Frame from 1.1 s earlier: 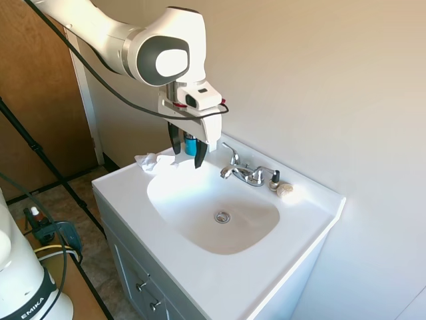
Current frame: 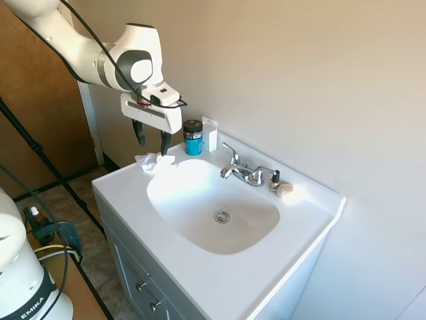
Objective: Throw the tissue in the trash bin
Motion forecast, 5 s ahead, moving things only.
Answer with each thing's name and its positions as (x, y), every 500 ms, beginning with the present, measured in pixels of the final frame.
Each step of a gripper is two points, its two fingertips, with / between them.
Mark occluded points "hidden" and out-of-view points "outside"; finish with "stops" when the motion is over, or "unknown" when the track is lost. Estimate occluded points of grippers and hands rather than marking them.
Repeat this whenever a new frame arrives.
crumpled white tissue: (155, 163) (155, 163) (155, 163) (157, 164) (151, 156) (137, 151) (132, 158) hidden hidden hidden hidden
robot gripper: (143, 146)/(163, 155) (144, 154)/(162, 163) (144, 163)/(161, 171) (148, 164)/(158, 170) (143, 158)/(148, 162) (131, 155)/(133, 156) (125, 166)/(127, 167) (123, 171)/(128, 172) (122, 161)/(132, 163) (121, 151)/(135, 154) (120, 145)/(138, 148)

